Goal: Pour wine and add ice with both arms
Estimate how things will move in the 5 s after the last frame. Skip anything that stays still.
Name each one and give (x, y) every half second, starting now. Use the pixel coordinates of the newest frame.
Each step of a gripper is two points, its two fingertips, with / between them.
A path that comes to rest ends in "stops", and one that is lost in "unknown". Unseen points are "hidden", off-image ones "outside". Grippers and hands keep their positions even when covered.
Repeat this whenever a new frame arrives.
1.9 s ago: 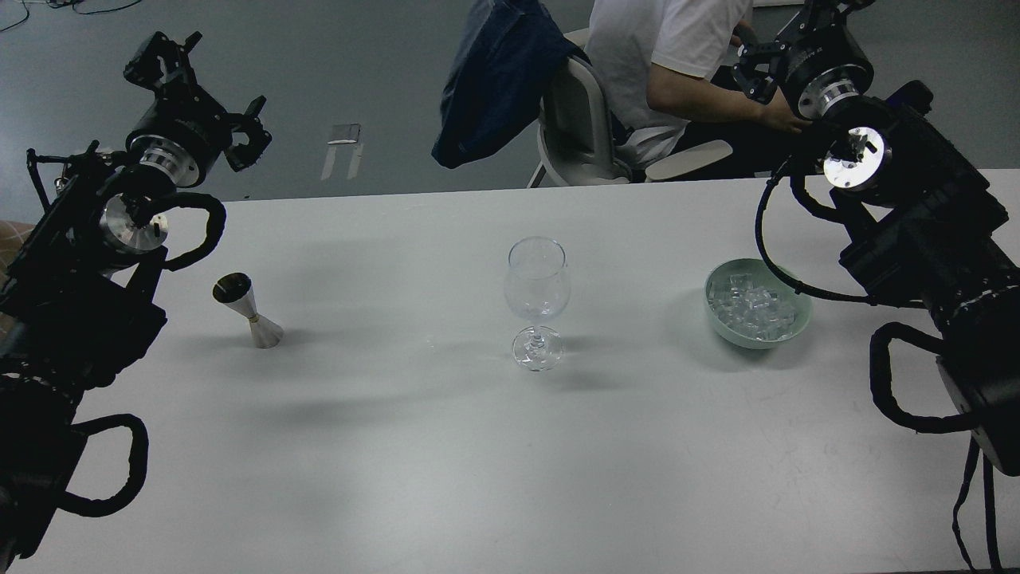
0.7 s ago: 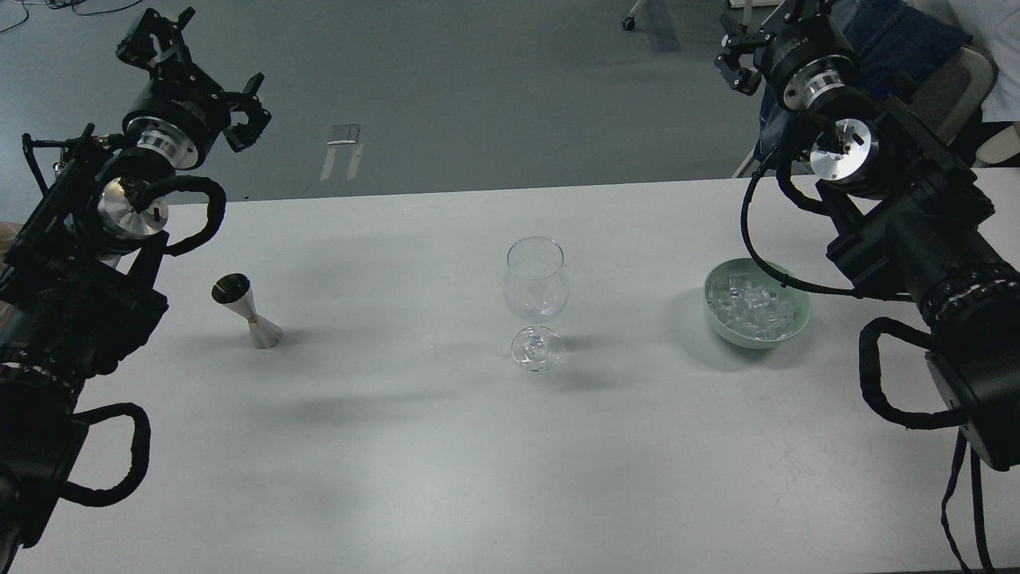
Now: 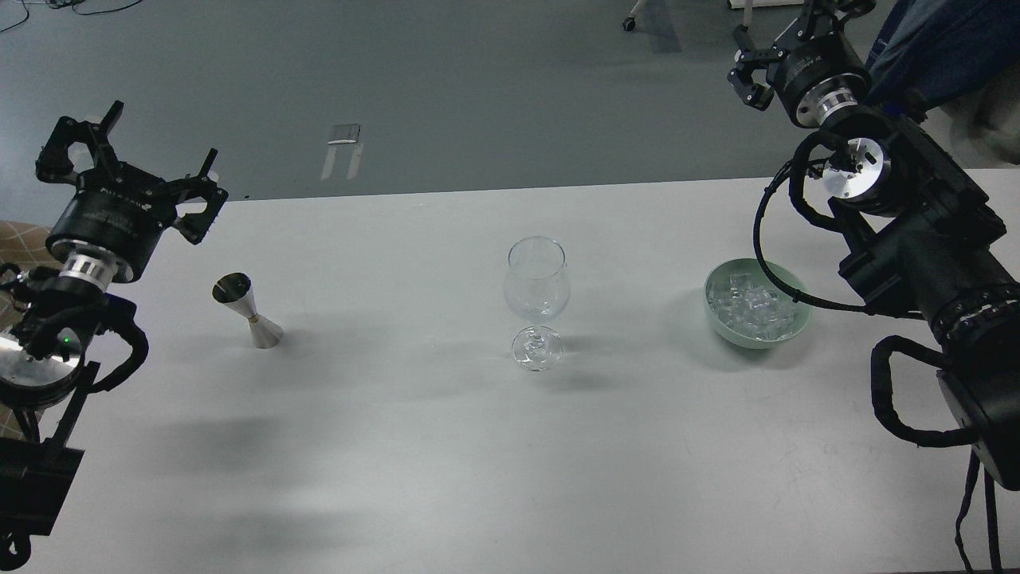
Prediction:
steel jigger: (247, 309) (247, 309) (247, 309) (247, 309) (247, 309) (249, 308) (247, 308) (247, 308) (243, 301) (230, 282) (209, 236)
robot's left gripper: (117, 112)/(205, 154) (108, 254)/(198, 279) (166, 330)/(220, 338) (191, 342)/(241, 347) (223, 320)/(269, 324) (232, 302)/(275, 305) (233, 293)/(264, 295) (238, 292)/(263, 293) (235, 286)/(255, 287) (229, 276)/(245, 277) (202, 219)/(214, 220)
robot's right gripper: outside/(740, 33) outside/(754, 39) outside/(764, 44) outside/(764, 57) outside/(786, 59) (849, 10)/(789, 72) (861, 11)/(799, 74) (860, 13)/(799, 75) (866, 16)/(805, 78) (874, 16)/(812, 79) (875, 7)/(813, 71)

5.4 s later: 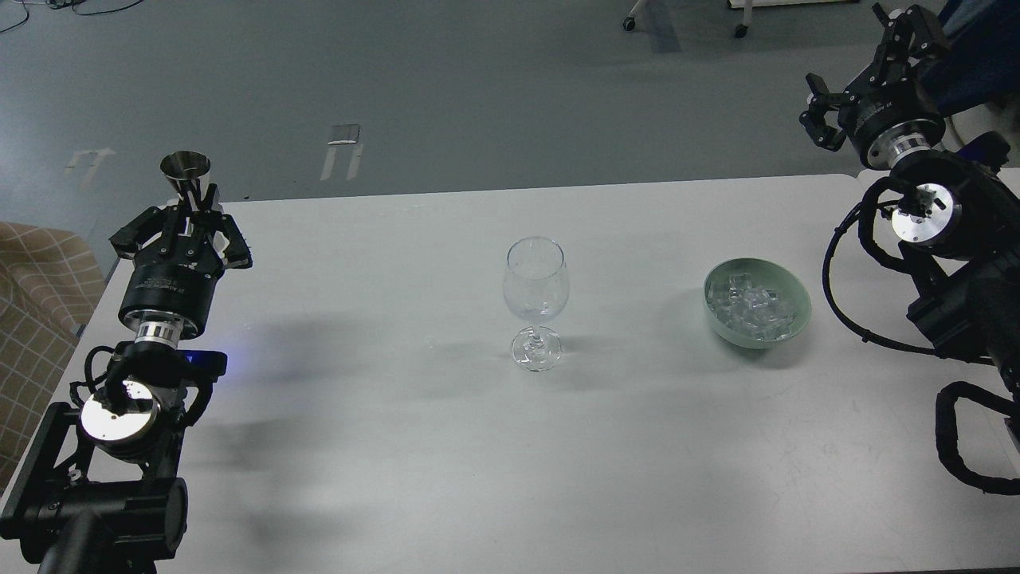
steel jigger: (191, 191) (237, 168) (308, 154) (388, 150) (460, 172) (467, 184) (478, 192) (478, 197) (482, 199) (486, 201) (492, 207)
robot's left gripper: (200, 188)/(200, 188) (234, 151)/(234, 151) (311, 156)/(311, 156) (405, 140)/(405, 140) (469, 164)/(469, 164) (472, 179)/(472, 179) (478, 179)/(478, 179) (479, 185)/(479, 185) (489, 182)/(489, 182) (479, 185)/(479, 185) (492, 188)/(492, 188)
robot's right gripper: (875, 11)/(813, 74) (887, 17)/(825, 81) (895, 20)/(831, 84) (910, 24)/(845, 87) (913, 27)/(848, 90) (922, 35)/(856, 97) stops

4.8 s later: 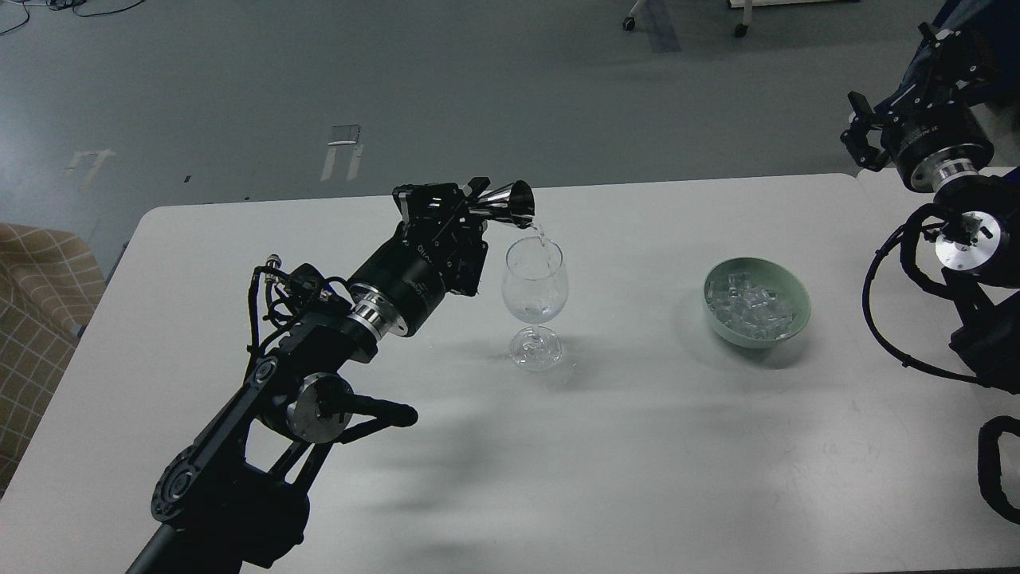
steel jigger: (486, 204) (500, 212) (493, 216) (491, 218) (484, 202) (440, 186) (364, 165) (274, 172) (253, 228) (253, 234) (259, 246)
robot's left gripper: (487, 188)/(487, 188) (501, 191)/(501, 191) (494, 197)/(494, 197) (491, 196)/(491, 196) (488, 186)/(488, 186) (496, 173)/(496, 173) (442, 124)/(442, 124) (263, 170)/(263, 170) (262, 234)/(262, 234) (249, 228)/(260, 230) (249, 237)/(272, 240)
robot's right gripper: (922, 31)/(856, 93) (923, 31)/(857, 93) (922, 34)/(856, 96) (923, 33)/(857, 95) (925, 34)/(859, 96) (925, 34)/(859, 96) (928, 38)/(862, 100) (926, 48)/(861, 109) (921, 56)/(859, 116) stops

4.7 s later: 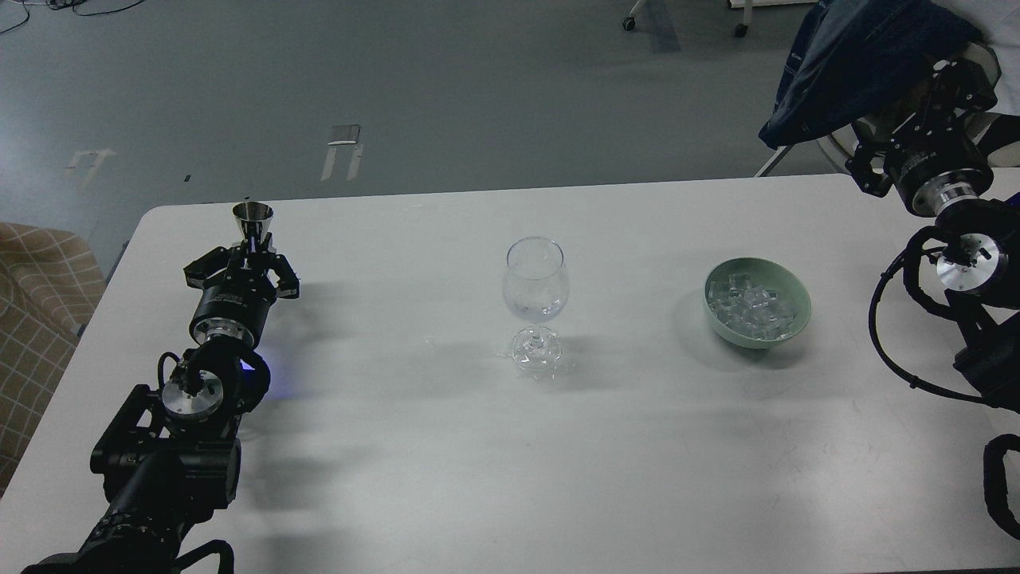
steel jigger: (257, 238) (262, 255) (265, 266) stops
robot's left gripper: (254, 236)/(267, 237) (249, 238)/(275, 241) (240, 242)/(284, 247) (234, 235)/(287, 241) (197, 154)/(272, 166) (226, 39)/(304, 86) (226, 52)/(301, 99) (222, 47)/(299, 94) (198, 34)/(280, 80) (194, 50)/(276, 92) (196, 66)/(277, 106)
robot's right gripper: (922, 62)/(860, 122) (921, 66)/(860, 126) (920, 67)/(859, 126) (918, 68)/(857, 128) (921, 69)/(859, 128) outside/(877, 69) outside/(927, 1) outside/(882, 15) (745, 164)/(800, 146) (754, 261)/(800, 241) (737, 294)/(781, 272)

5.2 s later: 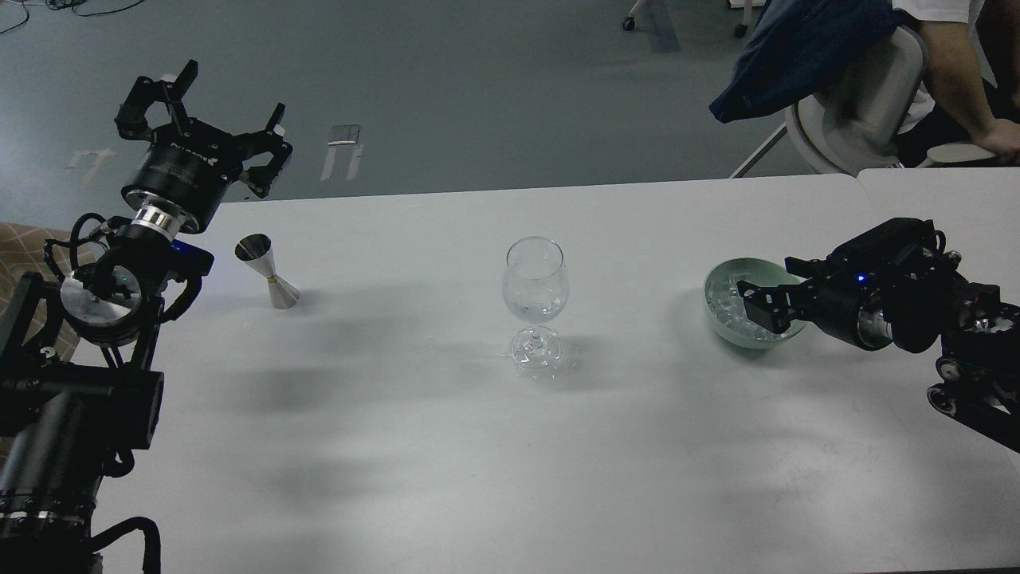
clear ice cube: (739, 290) (739, 290) (739, 290) (739, 290) (739, 290) (739, 290) (739, 290) (739, 290) (735, 290) (732, 290) (724, 245)
robot's left gripper: (195, 66)/(276, 105) (196, 71)/(276, 110) (199, 80)/(278, 117) (195, 78)/(275, 115) stops
robot's right gripper: (741, 293)/(784, 271) (747, 309)/(779, 292) (744, 299)/(776, 282) (729, 302)/(755, 289) (733, 300)/(755, 289) (736, 300)/(758, 288) (734, 294)/(759, 283) (724, 297)/(749, 285) (716, 301)/(737, 291) (725, 298)/(730, 296) (742, 257)/(748, 255)

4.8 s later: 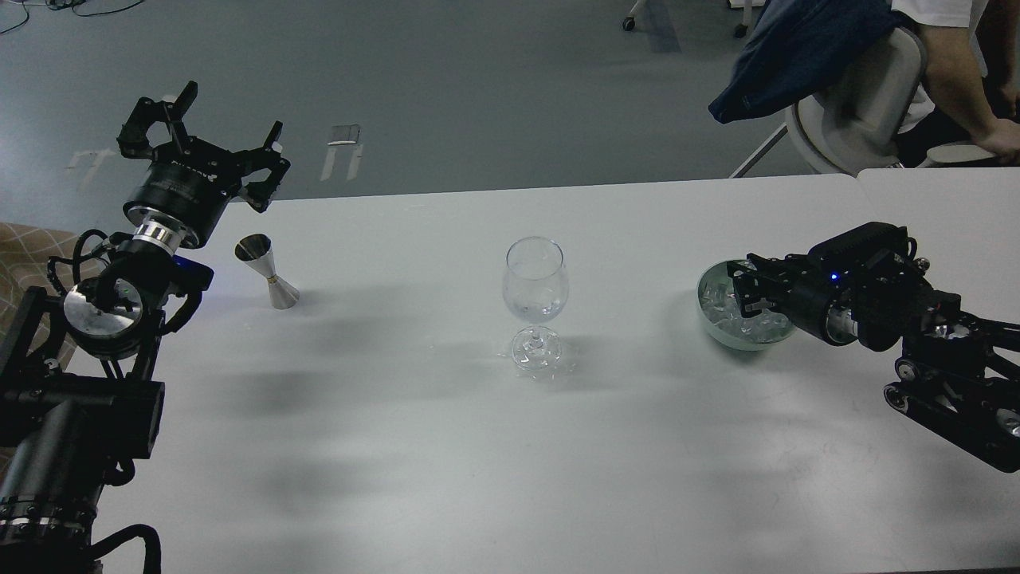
clear ice cube: (743, 266) (684, 198) (589, 159) (535, 192) (527, 212) (537, 266) (538, 302) stops
robot's left gripper: (195, 87)/(273, 123) (189, 84)/(269, 120) (176, 78)/(257, 115) (175, 80)/(256, 117) (163, 79)/(246, 116) (163, 79)/(245, 116) (162, 78)/(245, 115) (165, 78)/(247, 116) (167, 70)/(247, 111) (203, 64)/(273, 112) (173, 25)/(252, 74)
robot's right gripper: (733, 273)/(739, 271) (724, 172)/(730, 169) (577, 165)/(583, 161) (506, 209)/(513, 204) (520, 223)/(528, 216) (519, 237)/(548, 215) (510, 228)/(564, 188) outside outside outside outside

